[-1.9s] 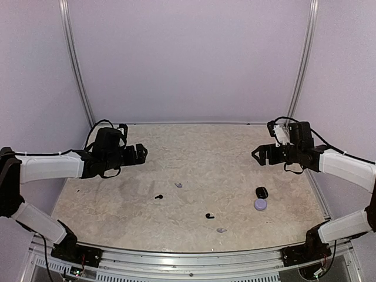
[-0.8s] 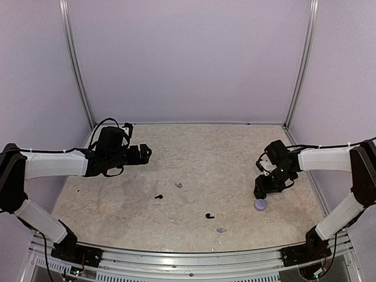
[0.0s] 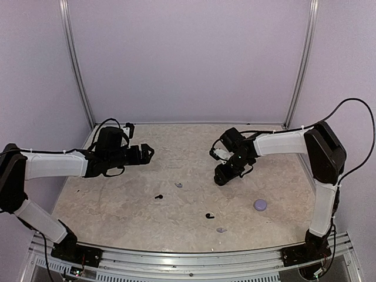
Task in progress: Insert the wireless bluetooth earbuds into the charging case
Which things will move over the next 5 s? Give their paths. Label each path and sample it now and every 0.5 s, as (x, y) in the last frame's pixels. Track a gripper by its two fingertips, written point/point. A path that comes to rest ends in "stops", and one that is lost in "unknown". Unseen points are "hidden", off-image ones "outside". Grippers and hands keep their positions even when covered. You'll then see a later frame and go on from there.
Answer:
black charging case: (220, 180) (208, 182) (209, 182) (200, 171) (194, 168) (192, 169) (192, 171) (192, 168) (184, 148) (186, 148) (187, 147)
robot's left gripper: (134, 153)/(153, 152) (139, 156)/(158, 155) (147, 157)/(164, 157) (166, 161)/(176, 162) (185, 173)/(191, 175) (189, 173)/(193, 174) (192, 168)/(195, 168) (191, 167)/(193, 167) (181, 142)/(182, 145) (182, 141)/(183, 145) (182, 138)/(183, 143)
robot's right gripper: (216, 182)/(224, 178) (205, 186)/(215, 178) (207, 186)/(214, 180) (203, 169)/(209, 161) (194, 176)/(199, 165) (193, 179)/(198, 167) (193, 180)/(198, 168) (196, 182)/(206, 157) (208, 166)/(219, 140) (196, 171)/(196, 153) (193, 166)/(190, 154)

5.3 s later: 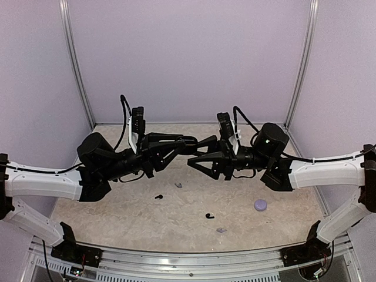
black charging case: (187, 146) (186, 147) (185, 150) (186, 156) (187, 161) (188, 166) (189, 171) (189, 174) stops
robot's left gripper: (183, 138)/(184, 143) (182, 140)/(183, 145) (180, 139)/(183, 148) (180, 144)/(185, 155) (174, 135)/(180, 142) (173, 137)/(178, 147) (186, 150)/(190, 160) (190, 155)/(193, 166) (189, 153)/(192, 162) (178, 152)/(181, 165) (187, 161)/(189, 171)
robot's right gripper: (188, 162)/(186, 150) (185, 158)/(184, 151) (183, 159)/(183, 153) (185, 165)/(185, 159) (188, 171)/(187, 165) (190, 177)/(190, 170) (191, 183)/(191, 177) (192, 185)/(191, 179) stops

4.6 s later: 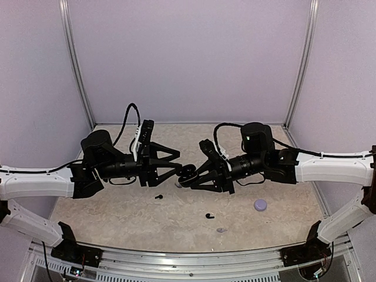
black charging case: (188, 176) (188, 176) (188, 175) (188, 173) (189, 172) (191, 173) (208, 174) (224, 170) (233, 168) stops
robot's left gripper: (179, 154)/(181, 167) (189, 164)/(190, 170) (190, 164)/(190, 167) (190, 160)/(190, 163) (190, 160)/(191, 163) (186, 153)/(189, 161) (164, 138)/(172, 148) (180, 185)/(187, 195) (196, 202)/(200, 215) (204, 210)/(206, 222) (207, 211)/(208, 220)
robot's right gripper: (191, 186)/(190, 180) (191, 187)/(190, 181) (191, 184)/(190, 178) (191, 185)/(188, 173) (189, 183)/(187, 176) (190, 182)/(188, 176) (210, 182)/(209, 176) (229, 174)/(229, 169) (232, 175)/(232, 170) stops

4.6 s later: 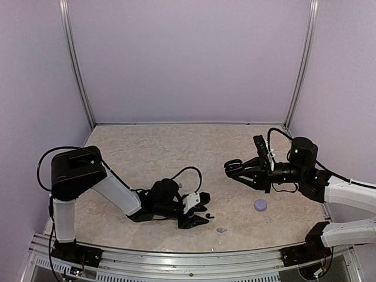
black charging case: (234, 169) (234, 169) (234, 169) (230, 169) (219, 178) (208, 184) (207, 183) (207, 184) (206, 185) (205, 191) (204, 196)
black earbud: (210, 216) (207, 214) (203, 211) (199, 200) (193, 194) (207, 192) (212, 193) (213, 185) (210, 180) (197, 193) (184, 206)
robot's left gripper: (206, 210)/(208, 222) (209, 212)/(209, 218) (205, 214)/(206, 218) (197, 197)/(198, 201) (190, 190)/(191, 193) (205, 190)/(205, 193) (210, 191)/(209, 195) (210, 182)/(210, 185) (205, 174)/(205, 177) (187, 179)/(188, 183) (181, 202)/(181, 208)
robot's right gripper: (233, 175)/(233, 171) (234, 176)/(234, 171) (234, 177)/(234, 173) (229, 176)/(230, 171) (218, 185)/(219, 179) (208, 192)/(208, 186) (206, 192)/(205, 186) (205, 195)/(204, 188) (206, 194)/(205, 187) (208, 195)/(207, 188) (207, 206)/(206, 200)

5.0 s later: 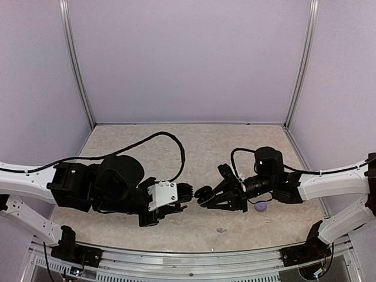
black charging case: (204, 196) (198, 209) (192, 220) (190, 226) (189, 230) (188, 232) (187, 235) (187, 238) (187, 241) (188, 244) (188, 245)
robot's left gripper: (181, 203)/(181, 209) (181, 214)/(180, 220) (181, 224)/(179, 230) (182, 227)/(179, 232) (183, 231)/(180, 236) (183, 236)/(180, 240) (182, 238)/(179, 243) (181, 242)/(177, 246) (181, 243)/(177, 247) (181, 245)/(178, 249) (182, 248)/(179, 251)
robot's right gripper: (207, 206)/(205, 200) (202, 218)/(199, 213) (198, 232)/(194, 227) (196, 235)/(192, 231) (195, 237)/(191, 233) (195, 242)/(191, 238) (194, 244)/(190, 240) (195, 248)/(191, 244) (195, 249)/(191, 246) (196, 252)/(192, 248) (196, 253)/(191, 249)

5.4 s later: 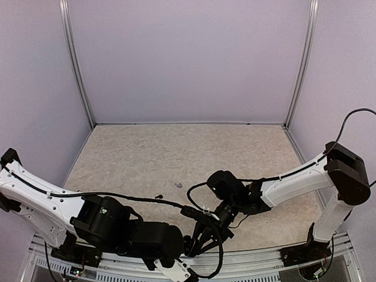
black charging case: (188, 246) (188, 247) (188, 247) (188, 247) (188, 248) (189, 250) (187, 246) (192, 215) (207, 188) (216, 177) (217, 178)
black earbud: hidden hidden hidden hidden hidden hidden hidden (190, 217) (203, 192) (212, 180) (213, 181)
robot's left gripper: (183, 248)/(179, 252) (184, 249)/(180, 253) (184, 250)/(180, 254) (184, 250)/(180, 254) (186, 253)/(181, 257) (189, 249)/(178, 259) (196, 243)/(183, 257) (181, 173)/(186, 219) (145, 136)/(167, 147) (138, 156)/(157, 160) (158, 178)/(171, 185)
robot's right gripper: (196, 253)/(191, 250) (196, 254)/(191, 251) (196, 254)/(191, 251) (196, 254)/(191, 251) (195, 256)/(191, 253) (195, 258)/(191, 254) (193, 253)/(189, 249) (197, 222)/(193, 218) (210, 195)/(208, 189) (218, 185)/(217, 179) (218, 188)/(217, 182)

